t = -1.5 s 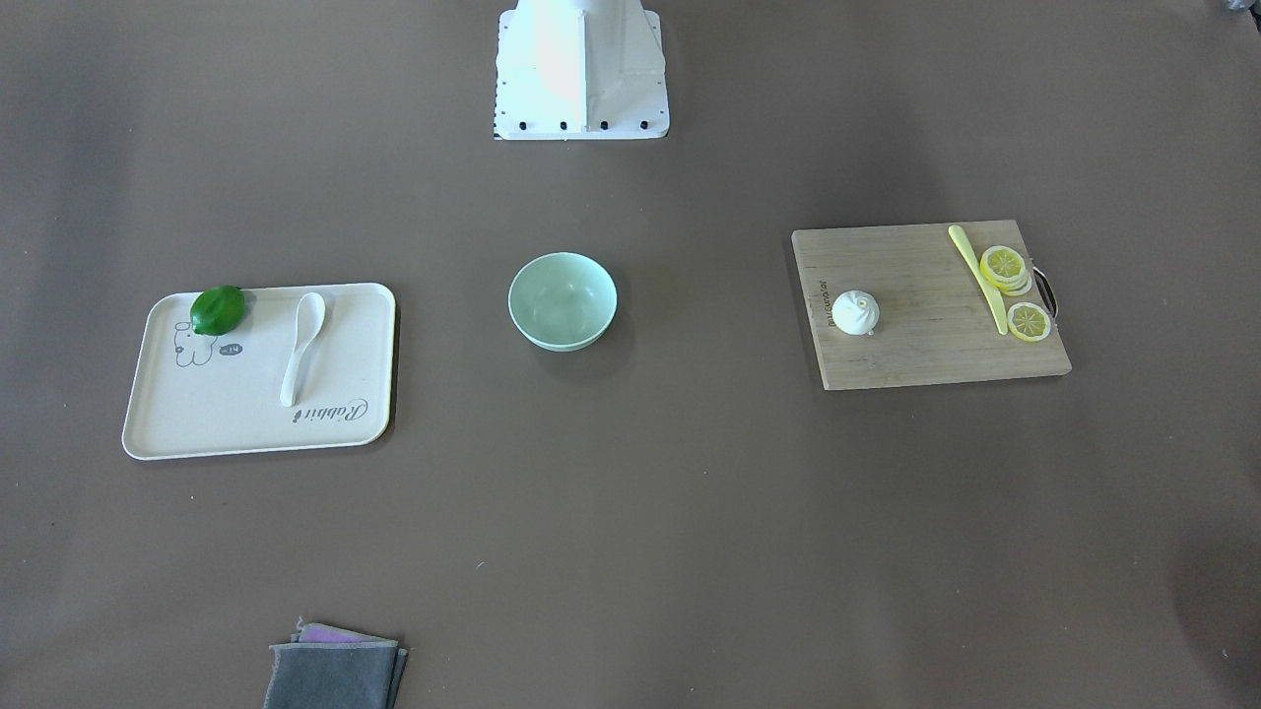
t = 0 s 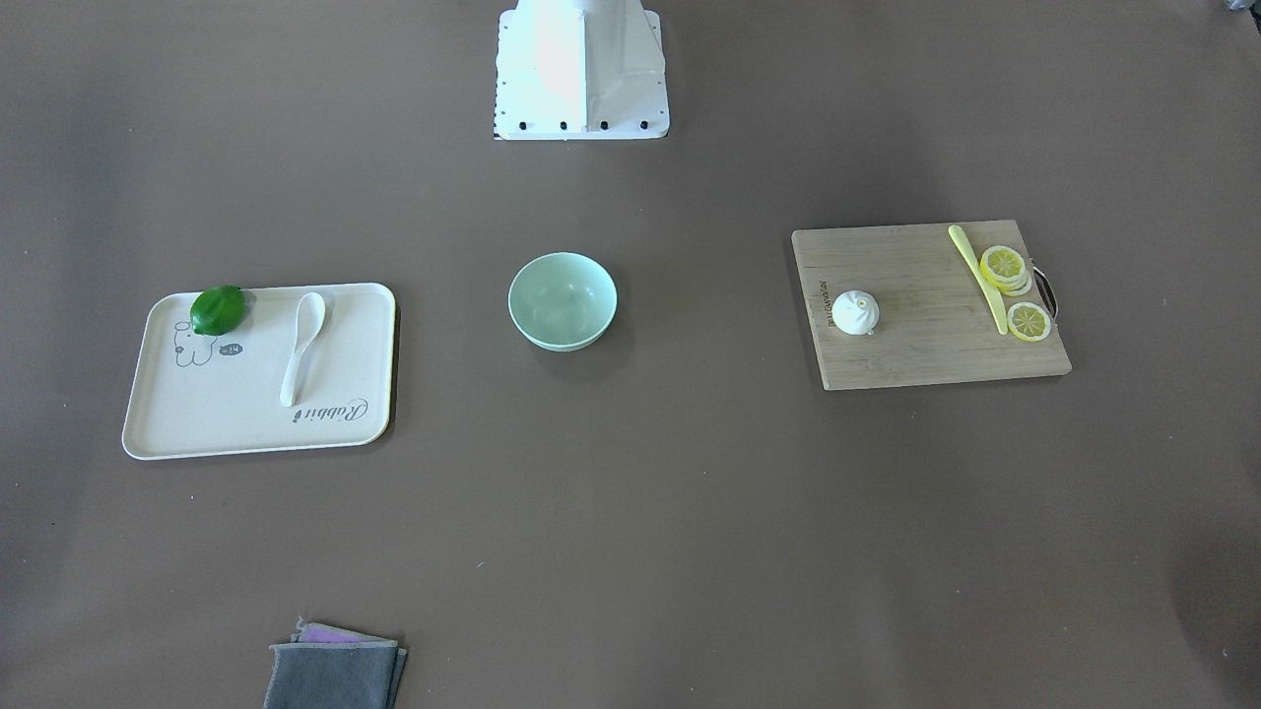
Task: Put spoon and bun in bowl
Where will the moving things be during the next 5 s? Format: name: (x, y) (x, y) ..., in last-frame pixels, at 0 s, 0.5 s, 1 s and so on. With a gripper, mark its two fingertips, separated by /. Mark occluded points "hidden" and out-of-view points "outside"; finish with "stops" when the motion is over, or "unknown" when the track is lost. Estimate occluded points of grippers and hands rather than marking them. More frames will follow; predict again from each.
white spoon: (303, 345) (303, 345) (303, 345) (303, 345) (303, 345) (303, 345) (312, 345) (373, 330) (482, 301) (533, 301) (546, 321)
robot's left gripper: outside outside/(1217, 251) (1178, 288)/(1105, 258) (1136, 295)/(1065, 265) (1133, 298)/(1061, 268) stops
robot's right gripper: outside outside (38, 249)/outside (218, 304)/(141, 306) (305, 352)/(248, 350) (306, 376)/(271, 373) (313, 375)/(292, 372) (366, 367)/(354, 365) (496, 326)/(485, 322) (537, 311)/(523, 304) (548, 329)/(487, 305)

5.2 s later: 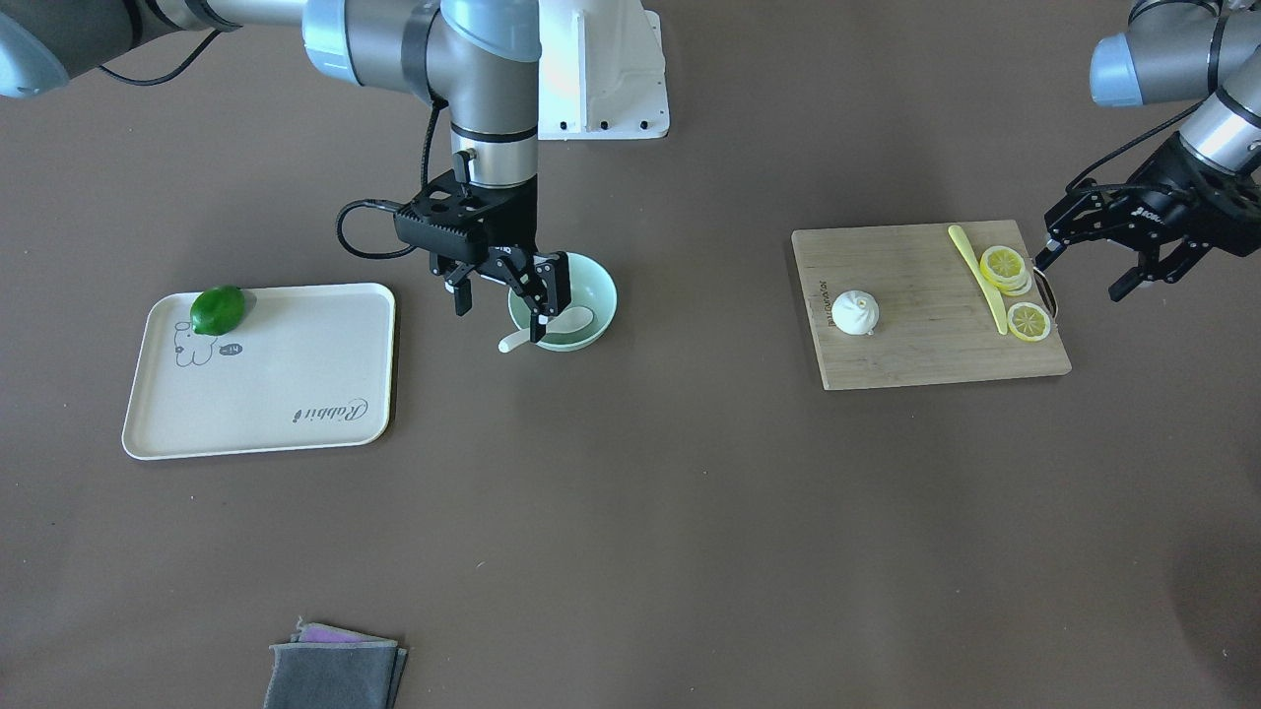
white bun: (855, 311) (852, 312) (848, 313) (844, 313) (747, 305) (650, 297) (584, 292) stops
robot's left gripper: (1110, 296)/(1041, 267) (1007, 291)/(941, 270) (919, 296)/(856, 276) (860, 312)/(823, 300) (780, 320)/(769, 316) (606, 275)/(597, 272) (604, 287)/(546, 271) (710, 300)/(640, 279) (951, 331)/(880, 298) (1259, 303)/(1178, 267) outside
robot's right gripper: (536, 337)/(468, 313) (381, 344)/(294, 336) (203, 331)/(105, 347) (164, 326)/(65, 346) (160, 322)/(61, 341) (155, 320)/(57, 339) (151, 316)/(52, 335) (73, 295)/outside outside outside outside

